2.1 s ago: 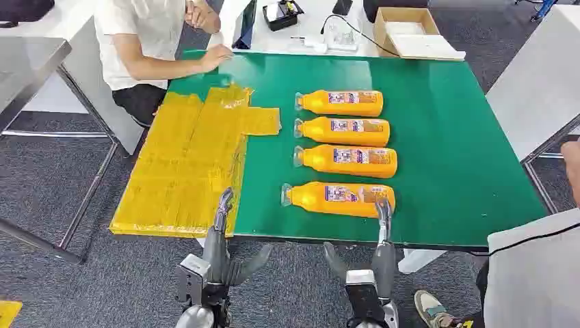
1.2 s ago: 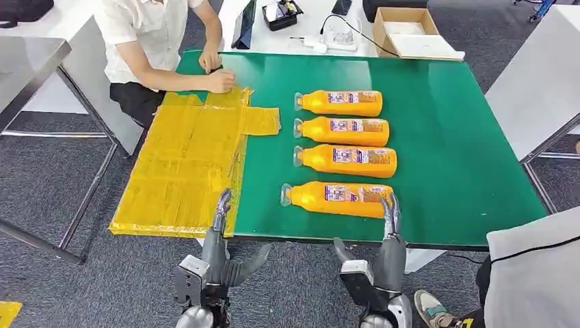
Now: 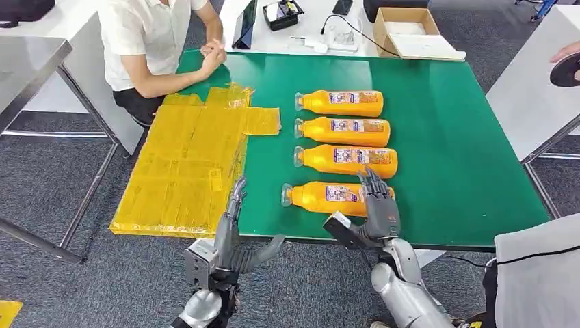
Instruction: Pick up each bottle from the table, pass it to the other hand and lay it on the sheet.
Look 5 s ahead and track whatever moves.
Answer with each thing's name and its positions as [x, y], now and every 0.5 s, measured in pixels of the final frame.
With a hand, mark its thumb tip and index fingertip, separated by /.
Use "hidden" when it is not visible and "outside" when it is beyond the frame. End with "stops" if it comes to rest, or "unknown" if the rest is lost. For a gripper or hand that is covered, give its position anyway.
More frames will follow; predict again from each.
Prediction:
orange detergent bottle: [340, 198] [340, 198] [340, 197] [339, 195] [335, 188] [314, 188] [290, 192] [254, 212] [241, 219] [236, 218] [203, 197]
round white and black device: [569, 70] [562, 73] [555, 78] [550, 84] [553, 90] [566, 115] [577, 135] hidden hidden hidden [497, 109]
left robot hand: [282, 236]/[244, 178] [283, 237]/[246, 178] [283, 237]/[245, 177] [275, 230]/[234, 172] [268, 224]/[228, 171] [264, 227]/[238, 193] [261, 229]/[246, 209] [263, 226]/[243, 201] [258, 222]/[241, 191] [247, 217]/[232, 193] [226, 198]/[186, 185]
right robot hand: [337, 226]/[362, 173] [338, 224]/[365, 173] [340, 221]/[367, 172] [344, 217]/[368, 174] [345, 211]/[365, 180] [328, 219]/[344, 184] [307, 229]/[320, 191] [273, 246]/[284, 207] [261, 255]/[271, 213] [253, 270]/[274, 213] [292, 241]/[311, 192]
seated person's left hand (as seen in image): [216, 49]/[223, 49] [212, 45]/[219, 43] [210, 43]/[217, 39] [211, 45]/[218, 41] [212, 46]/[219, 42] [215, 47]/[222, 42] [217, 47]/[223, 42] [214, 49]/[221, 46] [213, 52]/[220, 49] [213, 53]/[220, 50] [217, 55]/[226, 53]
seated person's right hand (as seen in image): [203, 49]/[209, 53] [205, 46]/[209, 53] [206, 44]/[209, 53] [208, 48]/[212, 57] [208, 50]/[213, 59] [209, 50]/[215, 59] [209, 51]/[216, 60] [208, 54]/[216, 63] stops
human hand with red bracelet: [575, 76]/[551, 60] [562, 80]/[543, 65] [550, 85]/[537, 69] [542, 90]/[540, 70] [547, 94]/[542, 77] [561, 126]/[552, 115] [572, 154]/[560, 150] [573, 162]/[562, 178] [577, 165]/[569, 180] [571, 152]/[554, 159] [522, 94]/[469, 108]

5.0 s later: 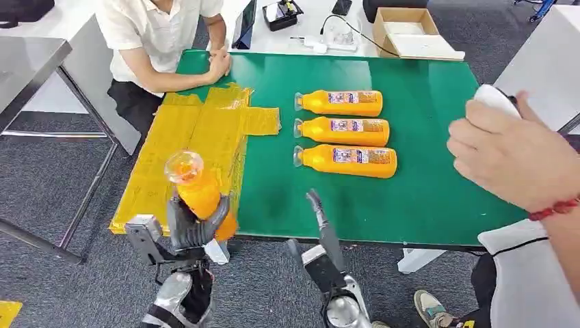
orange detergent bottle: [203, 197] [190, 180] [188, 188] [190, 187] [192, 186] [191, 186] [204, 126] [215, 86] [217, 82] [219, 78] [220, 76]
orange detergent bottle: [347, 160] [347, 160] [347, 160] [352, 179] [358, 197] [355, 201] [355, 200] [346, 194] [332, 189] [318, 183] [272, 187]
round white and black device: [497, 109] [422, 148] [441, 161] [492, 119] [543, 76] [549, 69] [546, 69] hidden hidden hidden hidden
left robot hand: [226, 198]/[186, 185] [213, 185]/[195, 157] [217, 186]/[200, 166] [227, 186]/[198, 156] [236, 187]/[196, 147] [234, 190]/[178, 149] [233, 190]/[176, 146] [241, 198]/[193, 156] [252, 211]/[217, 174] [264, 223]/[241, 191] [272, 226]/[250, 193]
right robot hand: [292, 241]/[311, 192] [314, 248]/[318, 191] [313, 246]/[317, 189] [321, 240]/[333, 187] [330, 235]/[350, 186] [354, 228]/[382, 180] [356, 223]/[379, 176] [348, 219]/[369, 173] [338, 218]/[355, 175] [328, 217]/[340, 176] [294, 222]/[299, 179]
seated person's left hand (as seen in image): [217, 55]/[226, 53] [222, 56]/[230, 54] [235, 62]/[243, 69] [271, 118]/[272, 127] [308, 175]/[302, 186] [267, 164]/[259, 177] [213, 115]/[209, 135] [226, 88]/[221, 100] [230, 93]/[229, 103] [233, 98]/[237, 106] [236, 100]/[241, 106]
human hand with red bracelet: [522, 94]/[469, 108] [412, 113]/[391, 112] [427, 128]/[404, 130] [482, 104]/[462, 96] [536, 79]/[520, 61] [542, 81]/[527, 59] [537, 80]/[530, 58] outside outside outside outside

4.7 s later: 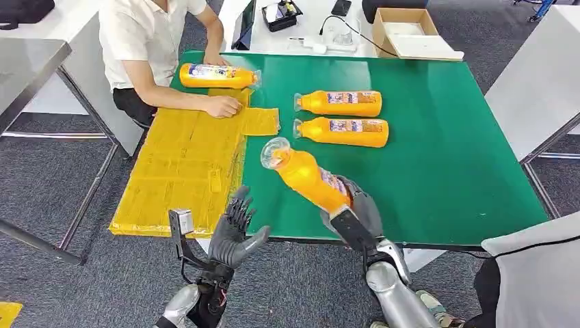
orange detergent bottle: [313, 181] [245, 191] [237, 203] [234, 204] [215, 195] [187, 176] [189, 177] [198, 183] [204, 186] stops
orange detergent bottle: [343, 131] [343, 131] [343, 131] [343, 131] [343, 131] [343, 131] [343, 131] [343, 131] [347, 138] [352, 182] [353, 193]
round white and black device: hidden hidden hidden hidden hidden [488, 134] [459, 149] [497, 141] hidden hidden [564, 45]
left robot hand: [268, 228]/[251, 198] [275, 224]/[249, 189] [266, 213]/[237, 175] [255, 205]/[234, 179] [233, 191]/[218, 174] [205, 180]/[191, 157] [203, 189]/[189, 157] [221, 193]/[208, 164] [236, 197]/[225, 161] [228, 180]/[217, 145] [200, 171]/[148, 128]
right robot hand: [324, 217]/[334, 177] [275, 226]/[275, 181] [267, 235]/[269, 192] [261, 245]/[267, 190] [256, 258]/[264, 196] [262, 270]/[264, 208] [270, 276]/[268, 209] [271, 271]/[270, 207] [272, 270]/[273, 207] [283, 265]/[293, 202] [337, 243]/[355, 192]
seated person's left hand (as seen in image): [235, 101]/[240, 107] [237, 100]/[242, 106] [235, 100]/[240, 106] [235, 100]/[241, 106] [235, 99]/[241, 106] [233, 94]/[238, 100] [253, 71]/[258, 77] [303, 102]/[301, 111] [321, 125]/[314, 137] [325, 170]/[314, 184] [260, 168]/[253, 190]
human hand with red bracelet: outside outside outside outside [562, 118]/[533, 125] [502, 101]/[455, 105] [448, 115]/[425, 115] [491, 105]/[466, 109] [556, 55]/[530, 56] outside [558, 58]/[545, 36]

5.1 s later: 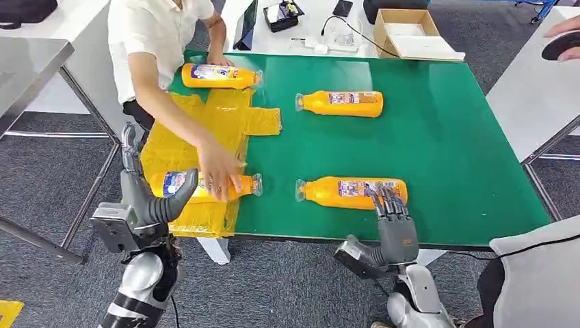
orange detergent bottle: [205, 187] [214, 127] [220, 92] stops
orange detergent bottle: [353, 193] [353, 193] [353, 193] [353, 189] [347, 180] [326, 173] [288, 179] [249, 193] [233, 197] [217, 200] [208, 191]
orange detergent bottle: [340, 102] [340, 102] [340, 102] [340, 102] [340, 102] [340, 102] [340, 102] [340, 102] [340, 102] [340, 102] [340, 132]
round white and black device: [564, 45] [538, 57] [519, 70] [520, 75] hidden hidden hidden hidden hidden hidden hidden
left robot hand: [194, 170]/[131, 125] [209, 171]/[146, 118] [220, 171]/[158, 114] [228, 172]/[170, 116] [240, 186]/[200, 134] [252, 210]/[227, 161] [264, 228]/[239, 180] [266, 227]/[239, 186] [257, 223]/[234, 186] [248, 218]/[228, 186] [231, 208]/[213, 174]
right robot hand: [350, 238]/[370, 189] [357, 229]/[375, 178] [358, 221]/[377, 171] [360, 211]/[377, 174] [359, 210]/[374, 178] [332, 211]/[354, 179] [293, 222]/[316, 184] [268, 240]/[282, 192] [259, 242]/[273, 194] [249, 245]/[264, 196] [261, 250]/[273, 197]
seated person's left hand (as seen in image): [244, 165]/[238, 189] [240, 112]/[242, 130] [228, 100]/[230, 111] [217, 127]/[213, 134] [213, 132]/[208, 140] [209, 129]/[204, 136] [211, 122]/[206, 129] [231, 112]/[226, 120] [266, 99]/[262, 108] [301, 85]/[298, 95] [273, 87]/[269, 96]
human hand with red bracelet: [558, 58]/[545, 36] [532, 70]/[515, 51] [513, 84]/[499, 65] [514, 84]/[503, 66] outside outside outside outside outside outside outside

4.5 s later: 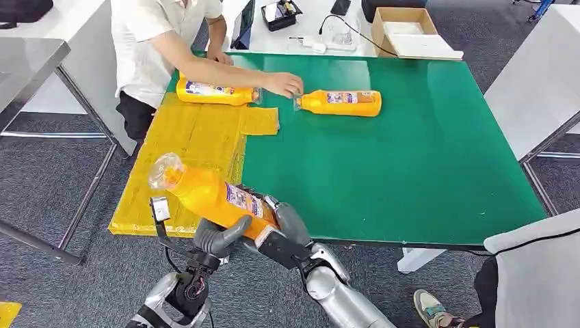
orange detergent bottle: [217, 200] [208, 191] [199, 181] [190, 171] [198, 178] [205, 185] [212, 191] [212, 191] [212, 191] [208, 176] [213, 124]
orange detergent bottle: [340, 102] [340, 132] [341, 161] [342, 190] stops
round white and black device: hidden hidden hidden [441, 153] hidden hidden hidden hidden [546, 30] [540, 45] [535, 45]
left robot hand: [248, 218]/[228, 186] [231, 208]/[213, 174] [213, 198]/[198, 162] [196, 188]/[182, 150] [206, 196]/[197, 153] [217, 203]/[212, 156] [227, 210]/[227, 159] [255, 196]/[225, 140] [262, 203]/[212, 145] [285, 226]/[242, 160] [305, 244]/[271, 168]
right robot hand: [249, 245]/[264, 196] [261, 250]/[273, 197] [272, 255]/[283, 199] [284, 260]/[293, 200] [283, 258]/[294, 198] [283, 256]/[295, 197] [283, 254]/[296, 195] [303, 262]/[332, 207] [358, 238]/[386, 192] [386, 228]/[416, 185] [390, 220]/[420, 179]
seated person's left hand (as seen in image): [301, 85]/[298, 95] [273, 87]/[269, 96] [246, 89]/[241, 98] [218, 91]/[212, 99] [207, 103]/[203, 111] [196, 115]/[195, 124] [185, 127]/[186, 136] [186, 129]/[183, 137] [180, 155]/[168, 168] [189, 154]/[184, 170] [195, 106]/[191, 119]
human hand with red bracelet: outside outside outside [430, 118]/[407, 117] outside outside outside outside [540, 40]/[523, 24] [536, 57]/[515, 39] [531, 60]/[509, 39]

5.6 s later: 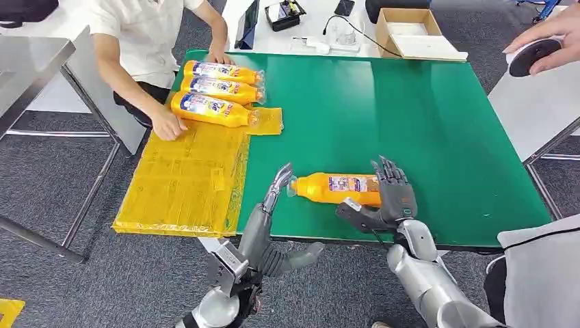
orange detergent bottle: [344, 189] [344, 188] [345, 187] [345, 188] [340, 179] [332, 165] [324, 152] [277, 168] [253, 192] [244, 204] [242, 207]
round white and black device: [534, 56] [519, 72] [531, 70] [546, 69] hidden hidden hidden hidden hidden hidden hidden
left robot hand: [322, 246]/[290, 165] [322, 243]/[290, 164] [324, 246]/[295, 169] [324, 246]/[298, 172] [309, 236]/[279, 173] [285, 220]/[251, 175] [262, 205]/[222, 177] [282, 219]/[252, 173] [276, 219]/[244, 177] [268, 211]/[241, 168] [264, 213]/[242, 178]
right robot hand: [350, 209]/[373, 163] [336, 207]/[353, 157] [341, 205]/[355, 164] [345, 204]/[360, 167] [337, 199]/[355, 165] [324, 192]/[347, 163] [312, 185]/[340, 161] [275, 208]/[299, 170] [267, 237]/[277, 188] [260, 244]/[269, 197] [261, 256]/[262, 189]
seated person's right hand (as seen in image): [208, 60]/[222, 65] [210, 5]/[216, 0] [210, 5]/[216, 0] [210, 5]/[216, 0] outside outside outside outside outside outside outside
human hand with red bracelet: [531, 72]/[505, 52] [517, 87]/[493, 70] [525, 86]/[512, 61] [544, 76]/[520, 63] outside outside outside outside outside outside outside

